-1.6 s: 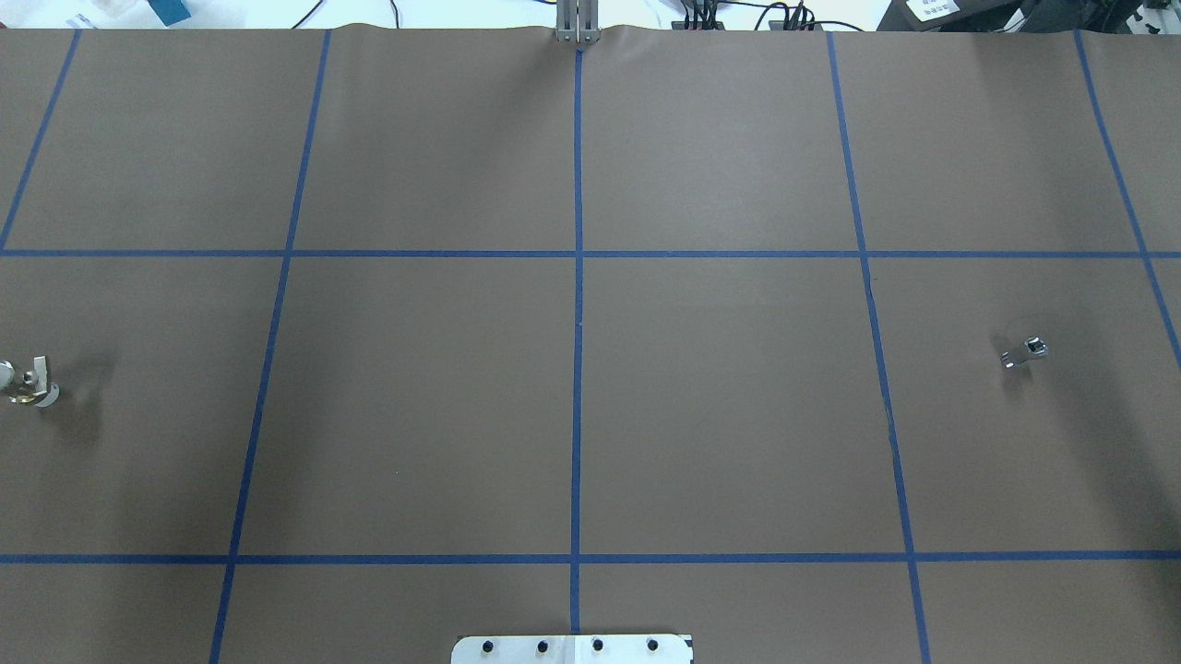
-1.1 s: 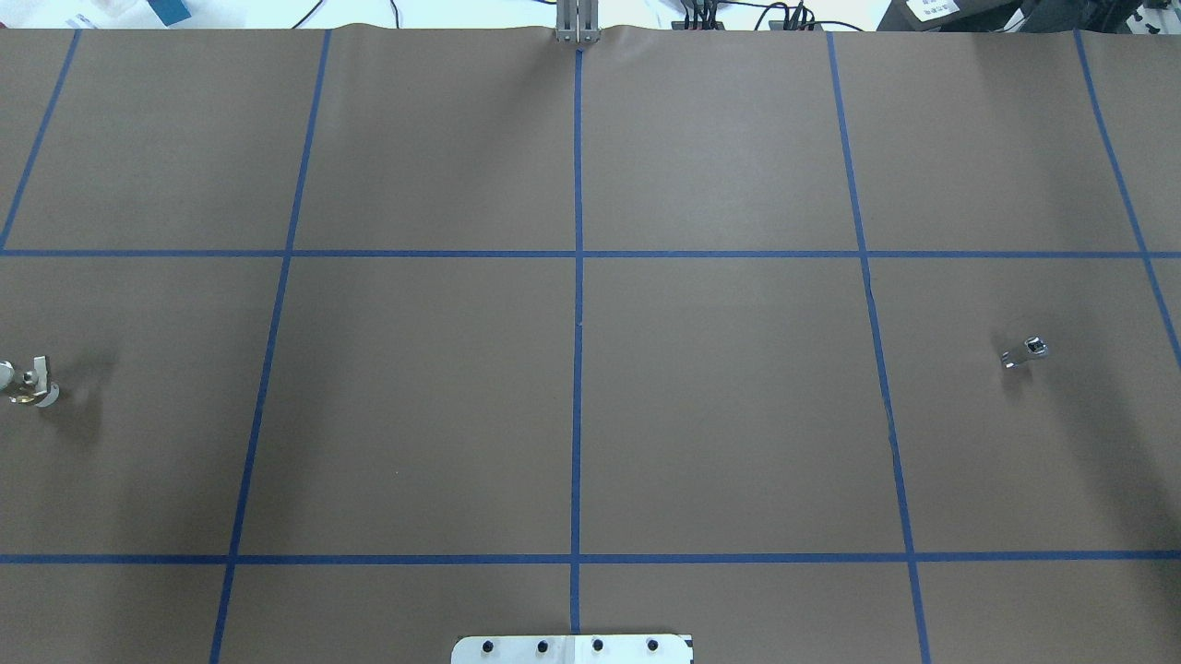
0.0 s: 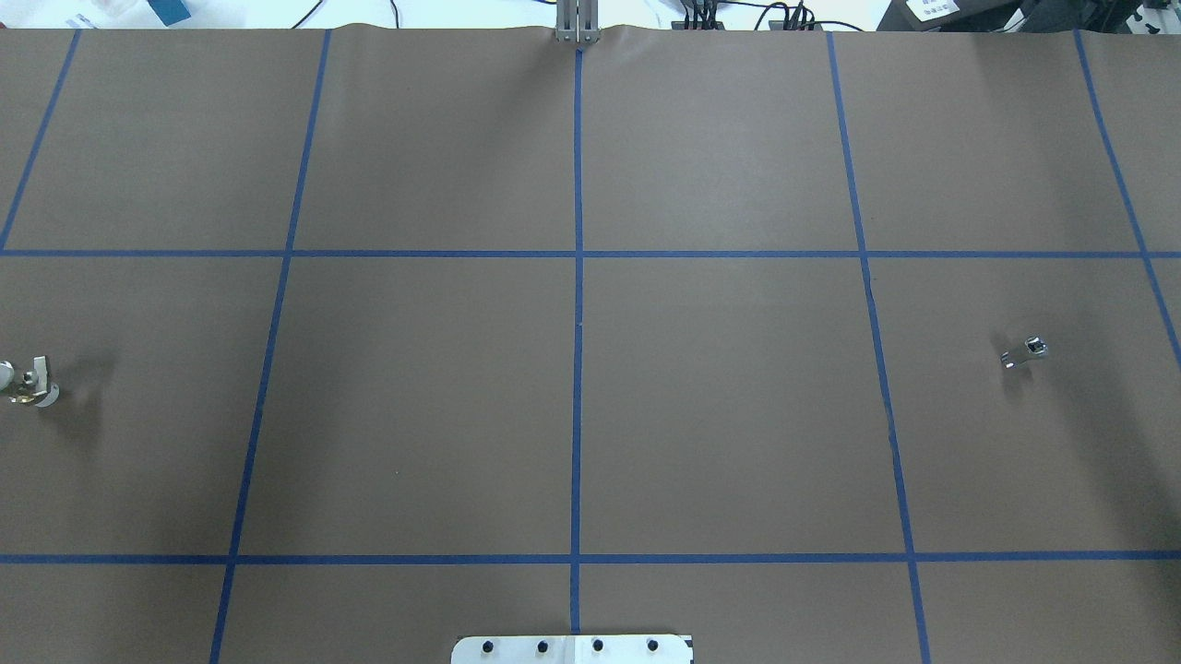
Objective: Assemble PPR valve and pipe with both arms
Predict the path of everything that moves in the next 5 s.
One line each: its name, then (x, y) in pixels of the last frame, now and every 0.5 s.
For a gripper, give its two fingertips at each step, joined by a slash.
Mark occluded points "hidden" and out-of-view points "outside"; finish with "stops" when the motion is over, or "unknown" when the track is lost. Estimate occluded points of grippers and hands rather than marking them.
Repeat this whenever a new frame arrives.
white and brass PPR valve: (26, 384) (26, 384) (26, 384) (26, 384) (26, 384) (27, 384) (39, 372) (101, 320) (295, 286) (460, 284) (553, 285)
robot's left gripper: outside outside outside outside/(5, 392) outside/(9, 388) outside/(13, 383) outside/(11, 376) (38, 319)/(64, 323) (267, 254)/(296, 253) (471, 274)/(502, 273) (537, 277)/(566, 276)

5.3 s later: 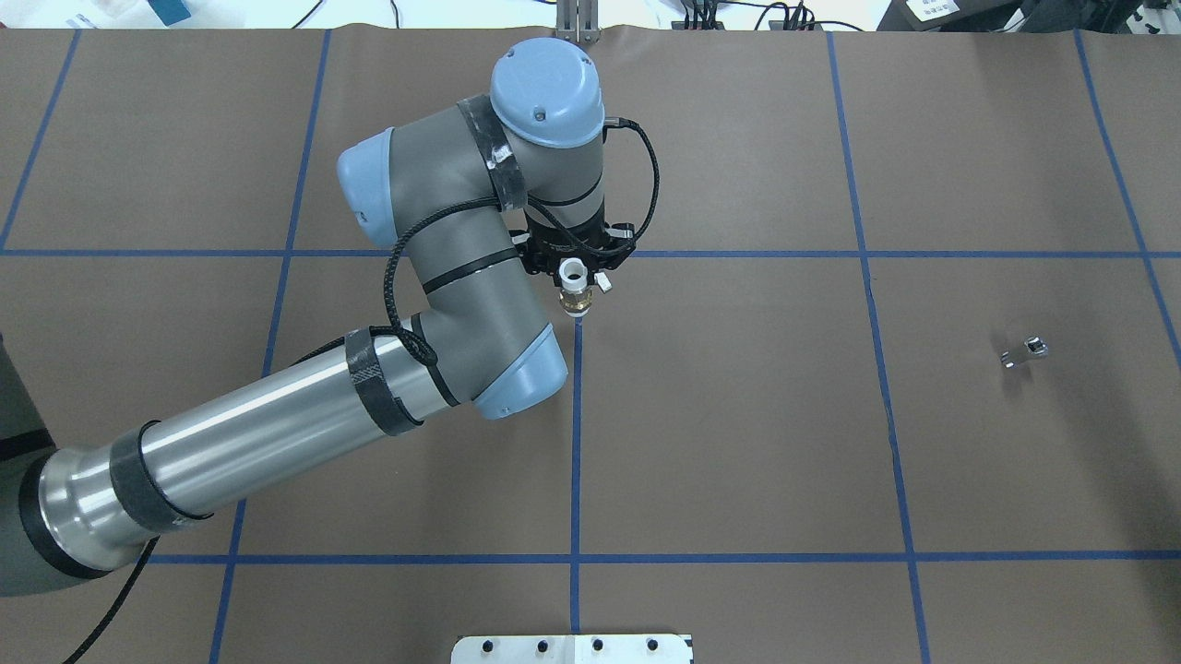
robot's left gripper: (558, 280)/(586, 279) (565, 290)/(593, 289) (563, 295)/(590, 294) (565, 296)/(592, 295) (565, 295)/(592, 294) (565, 294)/(592, 293) (565, 293)/(595, 292) (548, 286)/(614, 285) (487, 287)/(559, 285) (416, 286)/(490, 285) (343, 275)/(418, 282)
robot's right gripper: outside outside outside outside outside outside outside outside outside (1144, 352)/outside (1053, 350)/(1115, 343)

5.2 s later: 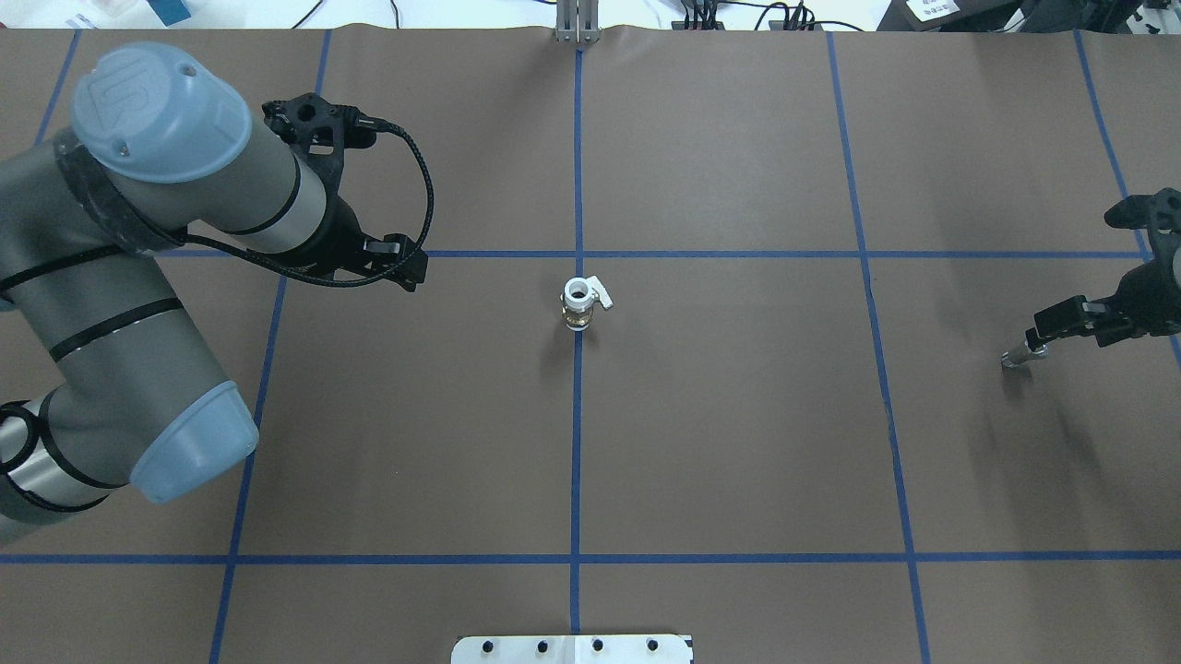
small chrome pipe fitting: (1024, 352) (1024, 352) (1024, 352) (1024, 352) (1024, 352) (1024, 352) (1018, 350) (893, 282) (716, 258) (619, 259) (588, 268)
robot's left gripper: (336, 274)/(411, 283) (333, 274)/(408, 283) (333, 274)/(408, 283) (333, 274)/(408, 283) (332, 274)/(408, 282) (332, 274)/(408, 282) (331, 272)/(406, 281) (287, 274)/(362, 287) (222, 271)/(296, 288) (170, 266)/(244, 290) (162, 264)/(237, 289)
robot's right gripper: (1031, 342)/(1096, 340) (1009, 335)/(1074, 339) (1011, 337)/(1056, 341) (1012, 341)/(1052, 344) (1007, 346)/(1047, 349) (1009, 348)/(1040, 350) (1006, 342)/(1026, 343) (890, 271)/(911, 275) (700, 250)/(722, 257) (600, 261)/(621, 270) (576, 269)/(597, 277)

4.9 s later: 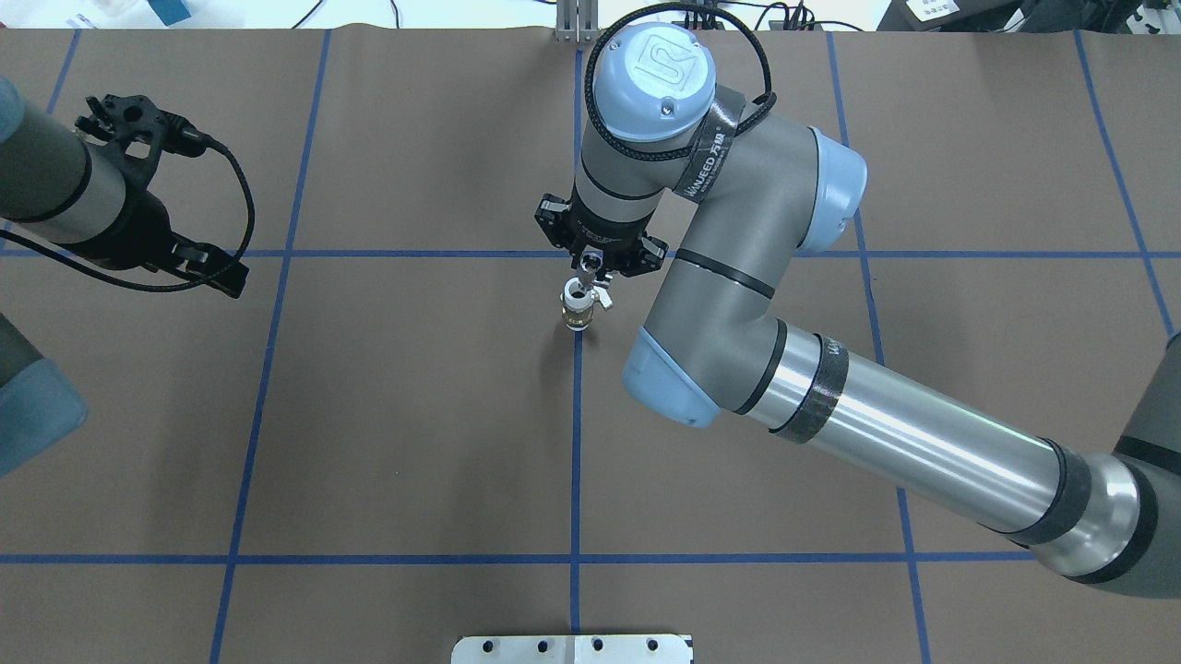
robot's left gripper: (162, 264)/(237, 289) (163, 264)/(238, 289) (163, 265)/(238, 289) (163, 264)/(238, 289) (163, 264)/(238, 288) (163, 263)/(238, 288) (164, 263)/(239, 287) (165, 262)/(240, 286) (167, 262)/(242, 286) (162, 254)/(237, 277) (93, 233)/(169, 257)
robot's right gripper: (578, 268)/(599, 276) (570, 273)/(592, 281) (569, 272)/(590, 281) (569, 272)/(590, 281) (571, 274)/(592, 283) (571, 278)/(592, 286) (570, 280)/(591, 288) (568, 279)/(592, 289) (553, 271)/(601, 290) (577, 234)/(652, 264) (802, 219)/(883, 238)

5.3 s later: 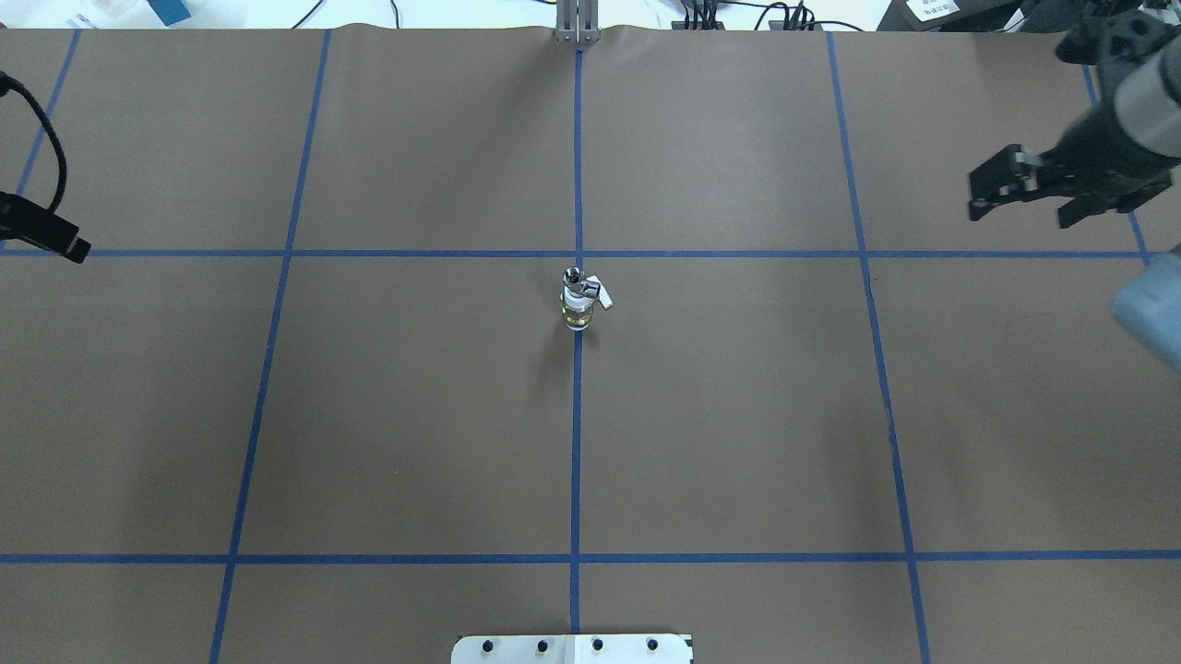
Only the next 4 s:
robot's left gripper: (4, 228)/(81, 254) outside outside outside outside outside outside stops
robot's right gripper: (971, 215)/(1053, 221) outside outside outside stops

